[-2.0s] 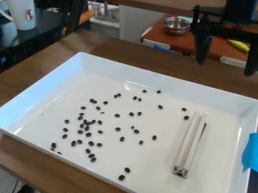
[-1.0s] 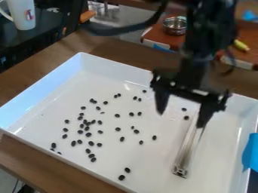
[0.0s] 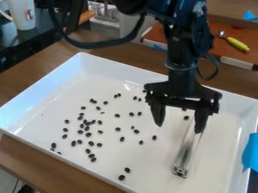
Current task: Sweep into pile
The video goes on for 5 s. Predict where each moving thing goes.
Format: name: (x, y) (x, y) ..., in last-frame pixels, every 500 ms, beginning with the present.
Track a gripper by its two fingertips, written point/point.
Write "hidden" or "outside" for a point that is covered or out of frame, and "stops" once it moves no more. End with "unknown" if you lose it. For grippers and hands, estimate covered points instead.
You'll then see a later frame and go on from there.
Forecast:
silver aluminum bar: (190, 144) (190, 144) (190, 144) (180, 144) (146, 135) (109, 123) (78, 113) (57, 105) (109, 120) (154, 146) (176, 163)
black beans: (105, 127) (105, 127) (105, 127) (105, 127) (102, 125) (98, 124) (90, 123) (76, 123) (73, 123) stops
black robot gripper: (160, 127)/(198, 134) (167, 138)/(206, 147) (170, 148)/(201, 156) (165, 153)/(186, 160) (134, 142)/(151, 149) (98, 127)/(112, 135) (68, 117)/(80, 124) (45, 111)/(59, 118) (94, 126)/(111, 131) (139, 156)/(159, 163) (160, 174)/(182, 183)

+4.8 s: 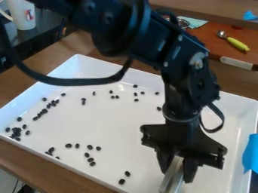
silver aluminum bar: (181, 161) (168, 165) (147, 166) (116, 160) (92, 149) (66, 138) (64, 126) (105, 115) (146, 104) (163, 112) (181, 119)
black beans: (73, 123) (73, 124) (72, 127) (70, 133) (65, 131) (57, 128) (51, 125) (51, 125) stops
white rectangular tray: (139, 132) (139, 133) (139, 136) (138, 142) (137, 141) (135, 139) (134, 138) stops
black robot gripper: (165, 174)/(188, 183) (153, 174)/(174, 184) (133, 173)/(151, 183) (101, 168)/(117, 178) (77, 155)/(91, 165) (52, 142)/(64, 152) (50, 131)/(62, 140) (91, 120)/(105, 127) (133, 109)/(149, 114) (151, 117)/(168, 123) (170, 126)/(187, 132)

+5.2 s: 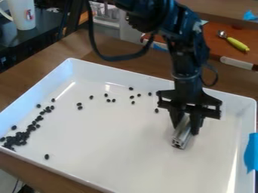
silver aluminum bar: (189, 122) (153, 109) (115, 96) (88, 90) (64, 86) (75, 85) (77, 115) (62, 114) (47, 113) (45, 101) (81, 100)
black beans: (53, 124) (51, 119) (48, 112) (43, 110) (41, 109) stops
white rectangular tray: (135, 136) (137, 134) (139, 131) stops
black robot gripper: (177, 129)/(194, 135) (141, 115)/(156, 120) (103, 102)/(117, 106) (76, 96)/(90, 99) (52, 92)/(67, 96) (64, 91)/(79, 95) (63, 118)/(77, 125) (48, 118)/(61, 125) (32, 117)/(45, 125) (31, 104)/(43, 113) (67, 103)/(81, 110)

